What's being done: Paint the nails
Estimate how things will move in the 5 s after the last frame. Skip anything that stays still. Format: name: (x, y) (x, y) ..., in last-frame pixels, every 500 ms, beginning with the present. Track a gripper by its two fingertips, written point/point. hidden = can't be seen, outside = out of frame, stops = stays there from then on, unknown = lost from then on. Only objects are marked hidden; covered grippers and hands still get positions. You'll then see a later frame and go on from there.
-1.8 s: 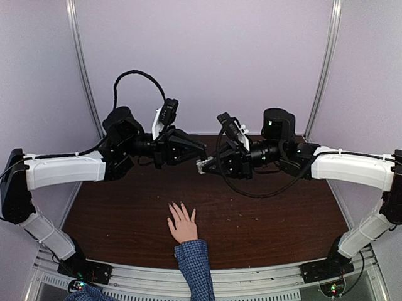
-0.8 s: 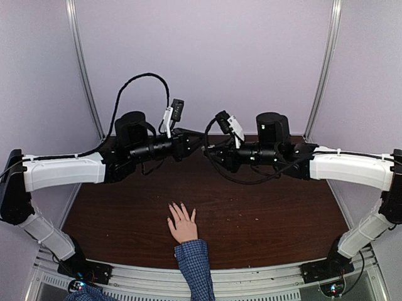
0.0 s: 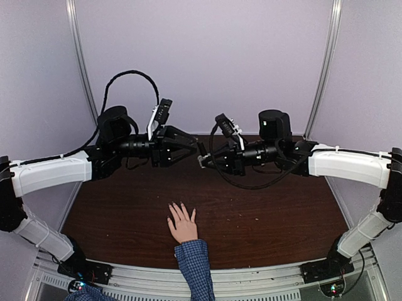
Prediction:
clear nail polish bottle: (205, 161) (202, 168) (201, 174) (201, 168) (204, 157) (203, 158) (202, 164) (200, 170) (199, 171) (200, 169) (204, 158)
black nail polish brush cap: (202, 149) (200, 156) (199, 161) (200, 156) (201, 146) (200, 147) (198, 153) (196, 158) (196, 159) (197, 157) (202, 146)
robot's left gripper: (197, 140)/(196, 150) (200, 147)/(193, 159) (203, 156)/(201, 159) (204, 150)/(203, 153) (202, 139)/(204, 140) (199, 140)/(202, 140) (188, 134)/(196, 136) (197, 142)/(195, 149) (200, 152)/(196, 158) (199, 152)/(198, 155) (203, 140)/(203, 142)
robot's right gripper: (203, 163)/(203, 160) (203, 171)/(201, 169) (201, 177)/(199, 174) (200, 172)/(200, 169) (202, 158)/(204, 155) (202, 157)/(205, 154) (203, 158)/(205, 155) (199, 173)/(199, 169) (199, 174)/(198, 171) (199, 171)/(198, 168) (202, 160)/(202, 157)

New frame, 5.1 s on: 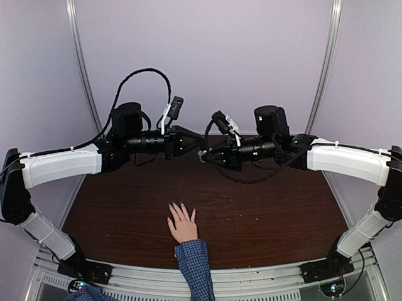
clear nail polish bottle: (205, 155) (208, 150) (214, 149) (216, 153) (211, 160) (206, 168) (206, 170) (207, 161) (210, 147) (214, 147) (216, 149)
black nail polish brush cap: (203, 144) (205, 140) (210, 139) (212, 141) (207, 148) (203, 156) (202, 157) (203, 149) (205, 137) (209, 138) (211, 140)
robot's left gripper: (203, 139)/(204, 140) (204, 136)/(205, 137) (191, 123)/(199, 129) (190, 128)/(191, 143) (199, 143)/(194, 160) (207, 148)/(203, 160) (205, 150)/(203, 153) (206, 142)/(206, 145) (206, 132)/(207, 133) (203, 130)/(208, 133) (180, 116)/(196, 124)
robot's right gripper: (203, 158)/(204, 155) (206, 153)/(209, 150) (215, 149)/(218, 146) (213, 156)/(215, 154) (207, 167)/(206, 164) (206, 171)/(204, 169) (206, 174)/(204, 171) (206, 165)/(206, 162) (209, 151)/(211, 147) (210, 149)/(214, 145) (219, 148)/(222, 145)

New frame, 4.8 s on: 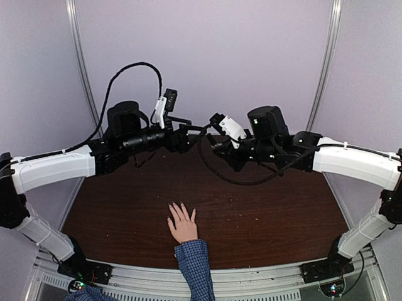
clear nail polish bottle: (216, 147) (215, 154) (210, 160) (204, 163) (200, 165) (203, 159) (209, 148) (213, 141) (211, 151) (203, 167) (202, 172)
black nail polish brush cap: (211, 139) (211, 143) (207, 147) (201, 150) (198, 152) (201, 146) (206, 138) (209, 131) (207, 140) (200, 154) (198, 159)
robot's left gripper: (191, 123)/(205, 130) (183, 119)/(190, 141) (198, 140)/(191, 161) (201, 141)/(194, 153) (200, 145)/(198, 149) (203, 141)/(202, 144) (206, 128)/(208, 130) (208, 127)/(211, 128) (190, 117)/(197, 126) (196, 142)/(191, 159) (198, 148)/(191, 162)
robot's right gripper: (215, 151)/(218, 148) (218, 151)/(220, 148) (210, 163)/(209, 160) (203, 169)/(201, 166) (201, 168)/(199, 165) (203, 161)/(203, 158) (208, 146)/(210, 143) (212, 144)/(215, 141) (212, 151)/(214, 148) (204, 171)/(202, 167) (203, 177)/(201, 173)

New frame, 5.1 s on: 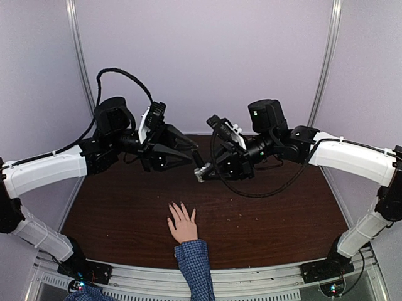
clear nail polish bottle: (202, 173) (201, 172) (203, 162) (207, 155) (213, 153) (216, 154) (210, 171) (205, 183) (201, 195) stops
black nail polish brush cap: (198, 160) (197, 159) (199, 150) (203, 145) (207, 144) (209, 146) (204, 161) (200, 172) (195, 183) stops
robot's left gripper: (197, 148)/(191, 161) (197, 150)/(194, 155) (199, 144)/(198, 147) (202, 133)/(203, 135) (204, 138)/(206, 139) (189, 131)/(198, 135) (178, 144)/(179, 161) (187, 163)/(183, 180) (195, 174)/(190, 190) (196, 181)/(192, 193) (197, 184)/(193, 195)
robot's right gripper: (203, 177)/(201, 173) (202, 175)/(200, 172) (203, 167)/(202, 163) (210, 153)/(212, 149) (215, 155)/(218, 152) (215, 158)/(218, 154) (209, 175)/(209, 171) (206, 188)/(205, 184) (203, 199)/(202, 195) stops

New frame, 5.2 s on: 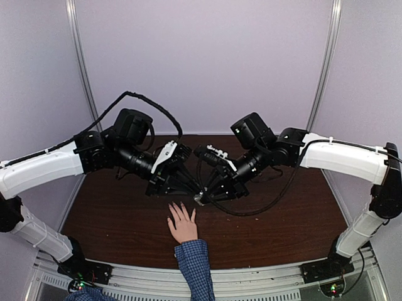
clear nail polish bottle: (200, 198) (201, 192) (203, 181) (206, 175) (208, 171) (204, 174) (200, 178) (201, 172) (203, 162) (205, 152) (210, 146)
black nail polish brush cap: (195, 187) (196, 183) (198, 173) (200, 168) (202, 163) (199, 164) (197, 165) (198, 159) (200, 149) (203, 139) (205, 135)
robot's left gripper: (198, 186)/(195, 195) (197, 185)/(196, 190) (200, 173)/(200, 177) (201, 168)/(201, 172) (188, 151)/(189, 166) (191, 147)/(185, 165) (199, 151)/(191, 165) (200, 154)/(194, 162) (199, 154)/(196, 157) (201, 136)/(201, 138) (203, 135)/(207, 141)
robot's right gripper: (202, 201)/(201, 197) (202, 198)/(201, 195) (204, 185)/(205, 180) (205, 180)/(206, 175) (207, 175)/(209, 171) (204, 182)/(202, 178) (201, 181)/(199, 177) (201, 182)/(198, 178) (202, 175)/(199, 171) (203, 155)/(204, 151) (208, 150)/(211, 147)

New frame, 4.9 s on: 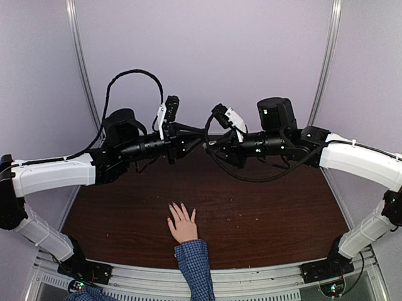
clear nail polish bottle: (209, 146) (208, 157) (204, 170) (200, 180) (199, 182) (199, 181) (202, 174) stops
black nail polish brush cap: (205, 135) (203, 147) (199, 159) (195, 169) (194, 171) (194, 170) (197, 164) (197, 162) (195, 161) (194, 160) (192, 159)
robot's left gripper: (203, 133)/(206, 137) (192, 137)/(193, 151) (191, 152)/(189, 167) (195, 163)/(192, 175) (196, 167)/(194, 176) (196, 170)/(195, 174) (198, 162)/(198, 165) (197, 160)/(197, 163) (196, 159)/(196, 162) stops
robot's right gripper: (208, 150)/(210, 146) (207, 159)/(208, 155) (203, 180)/(202, 176) (201, 184)/(200, 180) (200, 185)/(200, 181) (200, 185)/(200, 181) (203, 177)/(203, 173) stops

